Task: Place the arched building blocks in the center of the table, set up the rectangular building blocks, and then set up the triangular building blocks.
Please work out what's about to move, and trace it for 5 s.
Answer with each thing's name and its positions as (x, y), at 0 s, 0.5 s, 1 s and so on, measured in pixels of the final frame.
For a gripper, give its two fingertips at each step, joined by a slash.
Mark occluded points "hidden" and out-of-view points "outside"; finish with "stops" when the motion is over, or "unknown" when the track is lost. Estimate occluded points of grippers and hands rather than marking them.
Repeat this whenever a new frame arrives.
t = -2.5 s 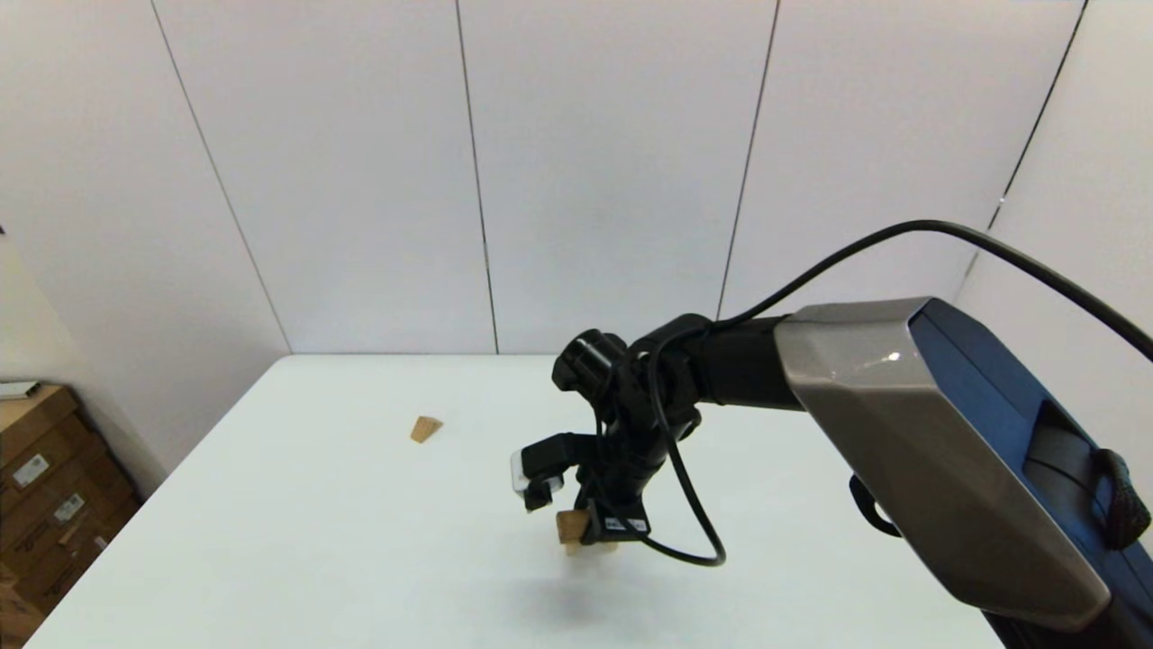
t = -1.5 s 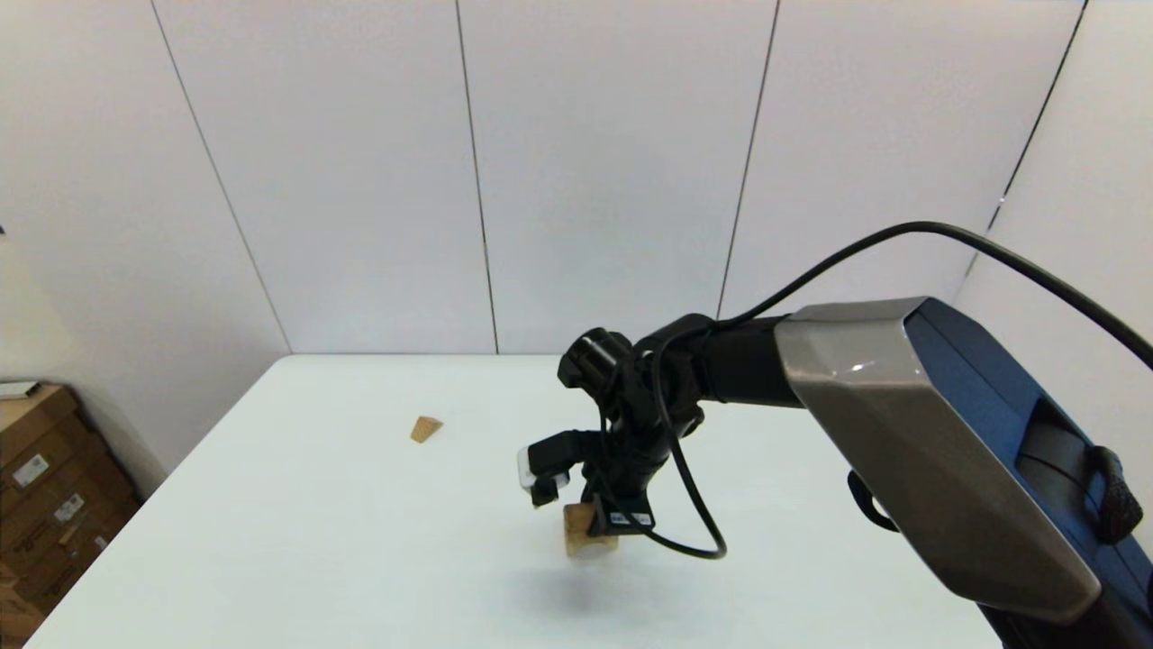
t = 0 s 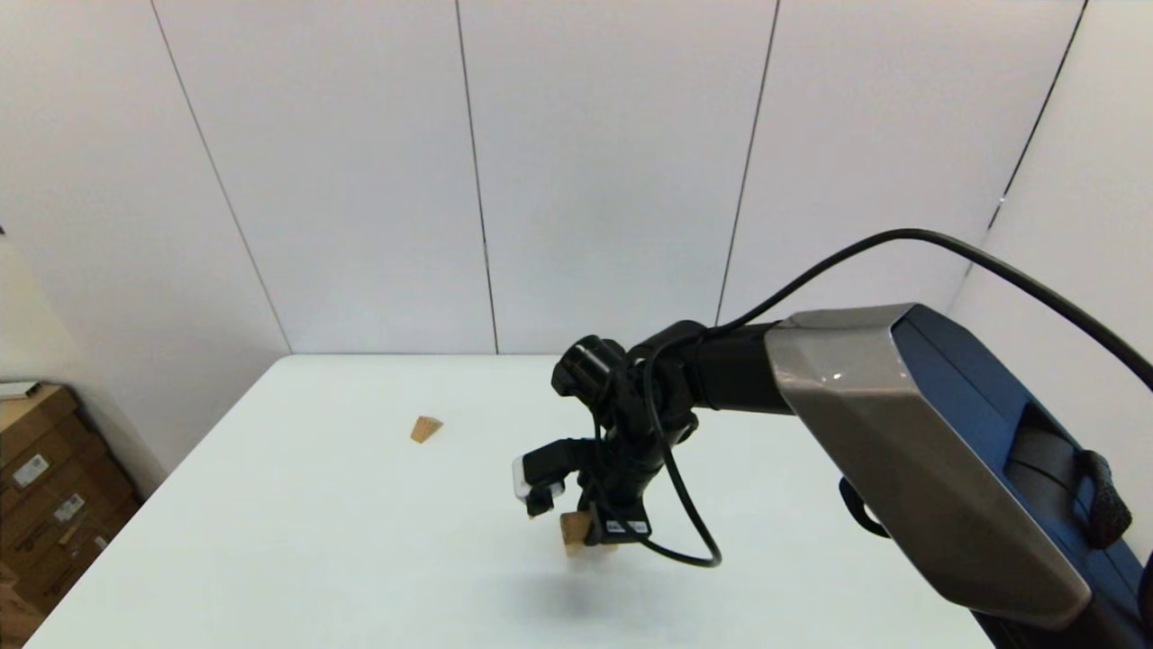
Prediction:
robot's right gripper: (588, 533)/(585, 515) (589, 532)/(585, 514) (589, 528)/(586, 510) (590, 527)/(587, 509) (592, 526)/(588, 508) (591, 524)/(587, 506) (592, 526)/(588, 505) (596, 546)/(584, 489) (616, 495)/(604, 420) (761, 387)/(760, 287) (1088, 397)/(1095, 258)

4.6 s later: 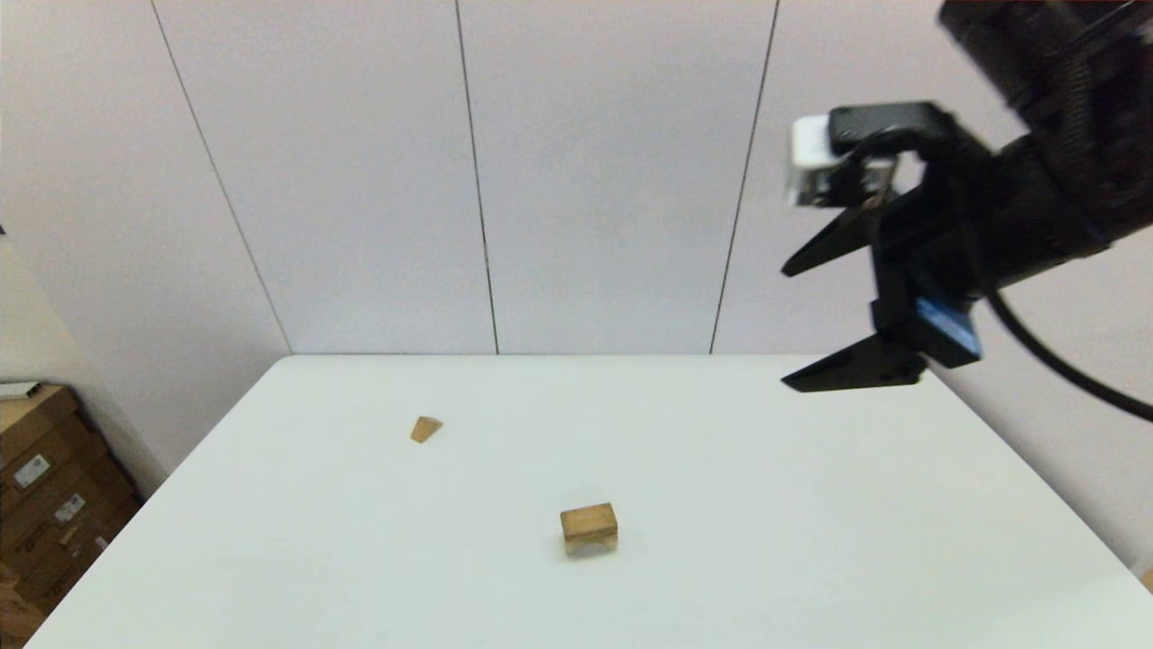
robot's right gripper: (811, 368)/(813, 261) outside outside outside outside outside outside outside stops

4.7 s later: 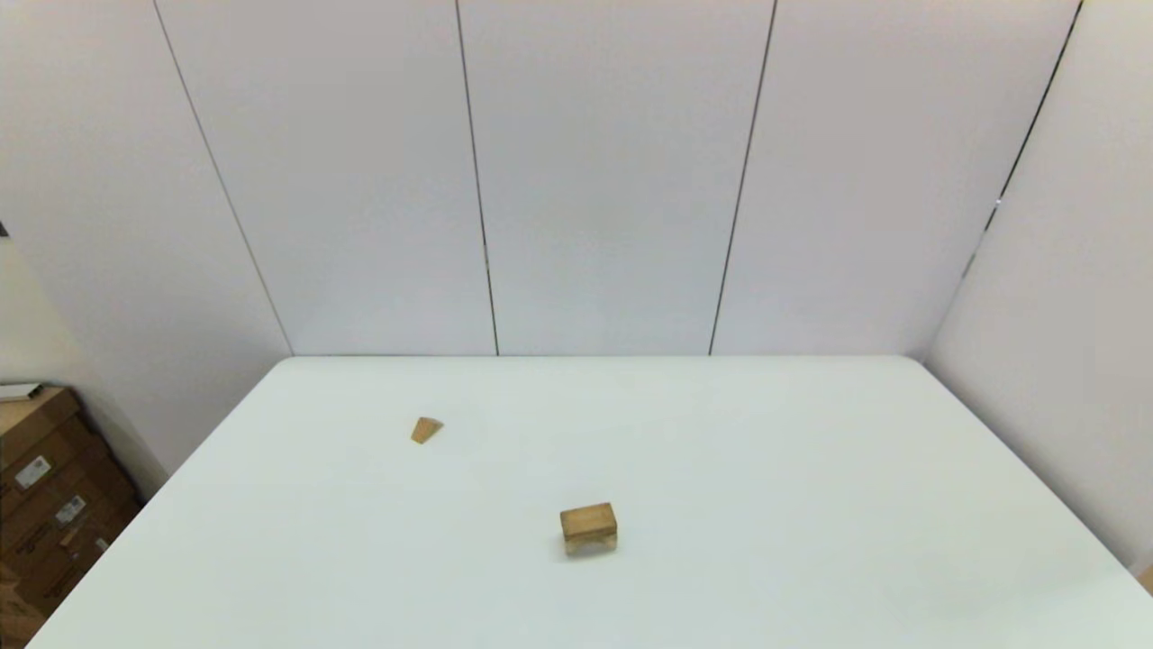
robot's left gripper: outside outside outside outside/(95, 597) (147, 452)/(250, 466) (242, 437)/(323, 446) (299, 432)/(367, 450) (342, 424)/(400, 442) (372, 419)/(426, 434) (384, 419)/(436, 434) (389, 414)/(441, 426)

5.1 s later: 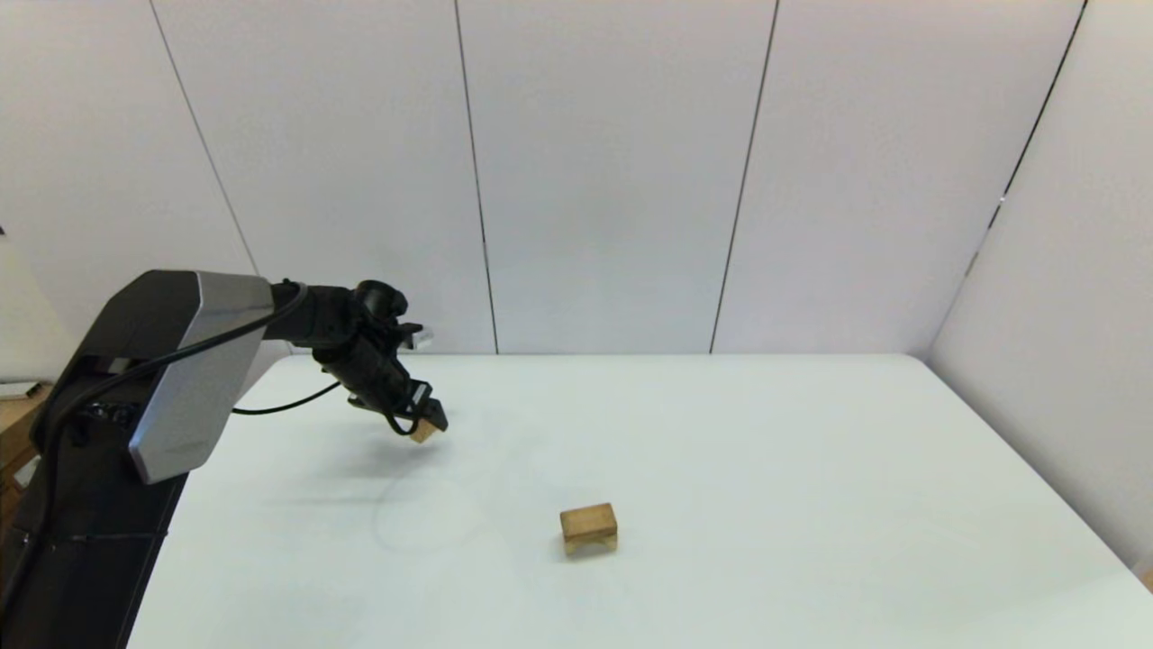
triangular wooden block: (425, 429) (425, 429) (425, 429) (425, 429) (423, 427) (419, 421) (417, 419) (448, 430) (516, 447) (568, 470) (581, 488)
robot's left gripper: (390, 414)/(442, 426) (388, 415)/(440, 428) (389, 414)/(441, 428) (391, 416)/(443, 429) (402, 418)/(432, 426) (412, 423)/(422, 425) (412, 415)/(422, 418) (440, 417)/(447, 427) (517, 442)/(522, 455) (567, 463)/(572, 476) (578, 482)/(583, 495)

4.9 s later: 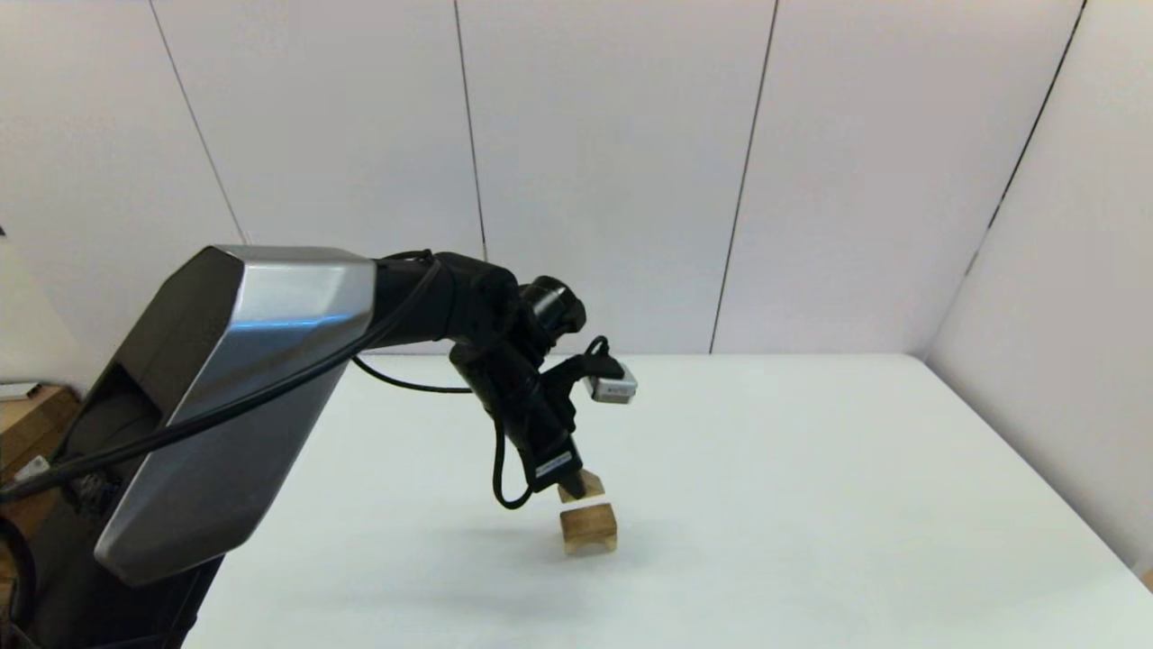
triangular wooden block: (580, 485) (584, 497) (587, 510) stops
robot's left gripper: (576, 478)/(581, 491) (581, 493)/(585, 505) (584, 502)/(589, 514) (582, 507)/(587, 520) (584, 501)/(589, 514) (582, 503)/(587, 516) (580, 503)/(585, 516) (581, 503)/(585, 516) (582, 503)/(586, 515) (583, 503)/(587, 516) (578, 487)/(595, 530)

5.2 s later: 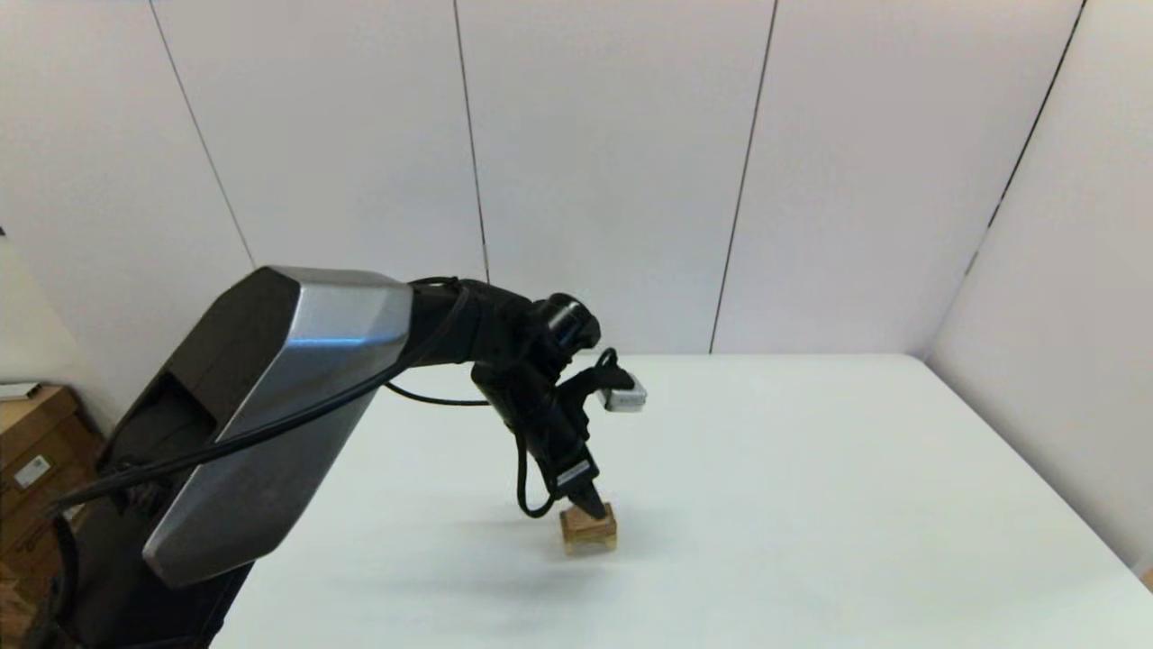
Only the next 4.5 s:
robot's left gripper: (576, 460)/(600, 509) (464, 291)/(512, 334) (76, 187)/(191, 239) outside outside outside outside outside outside outside

